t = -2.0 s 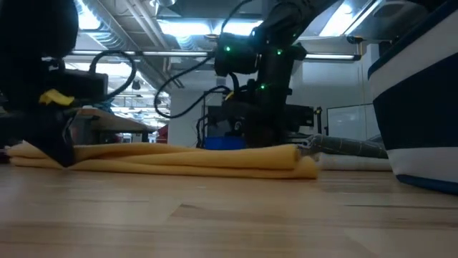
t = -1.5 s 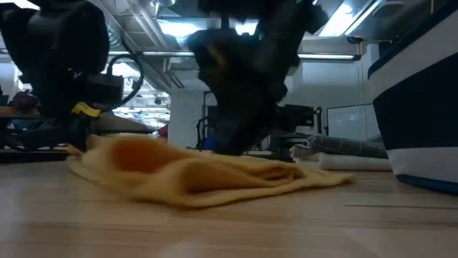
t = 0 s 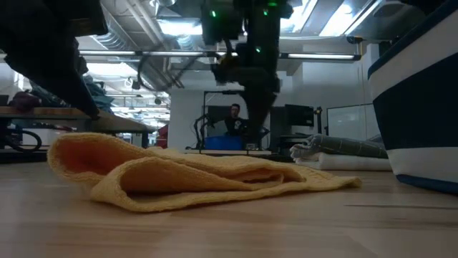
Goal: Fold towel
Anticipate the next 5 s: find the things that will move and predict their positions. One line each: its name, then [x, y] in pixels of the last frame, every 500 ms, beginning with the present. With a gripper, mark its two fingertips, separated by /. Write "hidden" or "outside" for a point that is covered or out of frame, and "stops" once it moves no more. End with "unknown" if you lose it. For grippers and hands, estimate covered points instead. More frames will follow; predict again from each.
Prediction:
yellow towel: [192, 175] [192, 175] [192, 175] [192, 175] [192, 175] [192, 175] [192, 175] [186, 175] [157, 176] [133, 181] [135, 182]
navy and white striped basket: [424, 104] [424, 104] [424, 104] [421, 103] [417, 103] stops
robot's left gripper: [93, 114]/[93, 114] [85, 123]/[85, 123] [107, 117]/[107, 117] [121, 128]/[122, 128] [124, 129]/[124, 129] [113, 138]/[113, 138] [113, 138]/[113, 139] [102, 155]/[102, 155] [134, 155]/[134, 155] [158, 143]/[158, 143] [167, 101]/[167, 101]
robot's right gripper: [255, 131]/[257, 131] [291, 137]/[291, 140] [294, 132]/[297, 139] [289, 143]/[295, 149] [266, 129]/[272, 134] [263, 119]/[270, 123] [229, 139]/[229, 139] [270, 181]/[271, 181] [252, 182]/[254, 183] [213, 158]/[215, 159] [224, 110]/[224, 111]

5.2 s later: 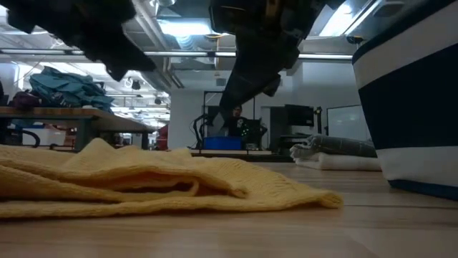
yellow towel: [136, 183] [136, 183] [136, 183] [136, 183] [136, 183] [136, 183] [136, 183] [136, 183] [135, 183] [126, 179] [111, 170]
robot's left gripper: [155, 70]/[155, 70] [125, 73]/[122, 70] [124, 73]/[111, 60] [121, 74]/[108, 63] [76, 89]/[44, 84] [62, 131]/[23, 144] [51, 145]/[8, 161] [34, 137]/outside [41, 164]/outside [83, 154]/[45, 172] [64, 161]/[57, 163]
robot's right gripper: [225, 110]/[225, 111] [227, 112]/[227, 113] [223, 116]/[224, 116] [231, 125]/[234, 126] [252, 131]/[233, 133] [266, 146]/[226, 127] [275, 187]/[229, 163] [254, 181]/[209, 154] [260, 182]/[208, 156] [229, 186]/[181, 155] [210, 181]/[188, 164]

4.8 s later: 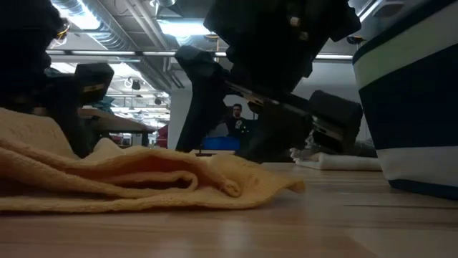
yellow towel: [118, 174] [100, 152] [97, 94] [100, 83] [104, 84] [99, 82] [93, 83] [86, 86] [84, 104] [85, 128] [84, 136]
robot's left gripper: [84, 157]/[61, 167] [25, 159]/[24, 159] outside [35, 36]/[35, 36] [85, 56]/[85, 56] [72, 57]/[72, 57] outside outside [52, 90]/[52, 90] [62, 122]/[63, 121] [62, 139]/[68, 141]
robot's right gripper: [219, 187]/[181, 158] [199, 169]/[199, 169] [156, 61]/[156, 63] [155, 29]/[155, 29] [162, 44]/[162, 45] [170, 45]/[170, 45] outside outside [157, 29]/[157, 29] [152, 82]/[155, 84] [148, 108]/[159, 110]

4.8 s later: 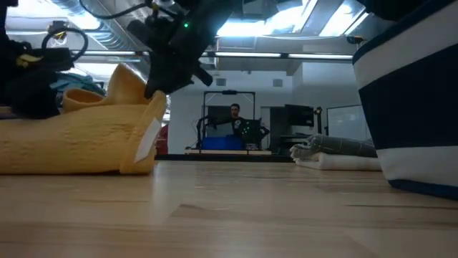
yellow towel: [84, 133] [84, 138] [84, 141] [84, 141] [85, 143] [86, 145] [86, 147] [84, 147] [84, 150] stops
robot's left gripper: [64, 135]/[66, 135] [66, 138]/[74, 140] [73, 113]/[79, 114] [95, 96]/[97, 95] [111, 115]/[113, 115] [101, 141]/[102, 141] [88, 158]/[90, 159] [118, 120]/[119, 119] [90, 122]/[90, 121] [74, 155]/[74, 155] [80, 151]/[80, 150]
robot's right gripper: [149, 96]/[155, 99] [154, 113]/[169, 113] [158, 96]/[169, 98] [137, 82]/[147, 90] [139, 101]/[150, 107] [144, 132]/[156, 136] [166, 171]/[177, 172] [131, 104]/[143, 110] [104, 104]/[120, 110] [115, 166]/[132, 170] [133, 160]/[148, 164]

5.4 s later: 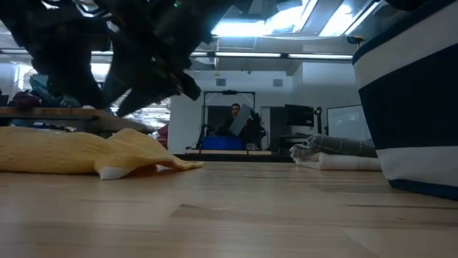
yellow towel: [84, 152] [84, 152] [84, 152] [84, 152] [84, 152] [85, 152] [86, 153] [84, 153] [83, 153] [82, 147] [83, 117]
robot's left gripper: [104, 110]/[104, 109] [61, 122]/[61, 121] [50, 132]/[48, 131] [68, 126]/[48, 125] [45, 131]/[10, 130] [42, 141]/[3, 144] [36, 167]/outside [38, 173]/outside [25, 177]/[15, 179] outside outside
robot's right gripper: [104, 106]/[121, 115] [101, 120]/[117, 126] [99, 103]/[113, 109] [96, 102]/[108, 111] [98, 105]/[111, 110] [98, 126]/[111, 129] [101, 130]/[116, 135] [94, 158]/[112, 162] [115, 166]/[118, 166] [134, 158]/[134, 159] [124, 47]/[124, 48]

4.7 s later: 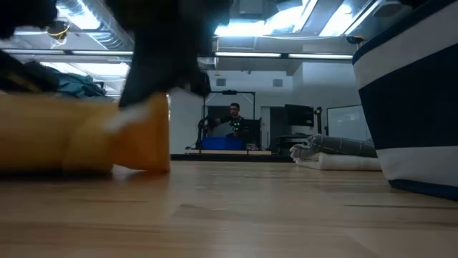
yellow towel: [80, 133] [84, 106] [93, 110] [97, 102] [107, 102] [116, 102] [113, 94] [111, 118] [131, 131] [157, 140] [163, 145]
robot's left gripper: outside outside [45, 78]/[45, 78] [22, 50]/[21, 49] [44, 49]/[43, 49] [90, 61]/[89, 61] [43, 28]/[42, 27] [32, 73]/[31, 73] [85, 100]/[84, 99] [135, 121]/[132, 120] [152, 116]/[151, 120]
robot's right gripper: [129, 113]/[129, 113] [128, 50]/[128, 50] [136, 55]/[137, 55] [190, 65]/[190, 65] [181, 22]/[181, 22] [196, 42]/[196, 42] outside [205, 44]/[205, 44] [210, 78]/[210, 78] [203, 113]/[203, 114] [208, 127]/[211, 131]

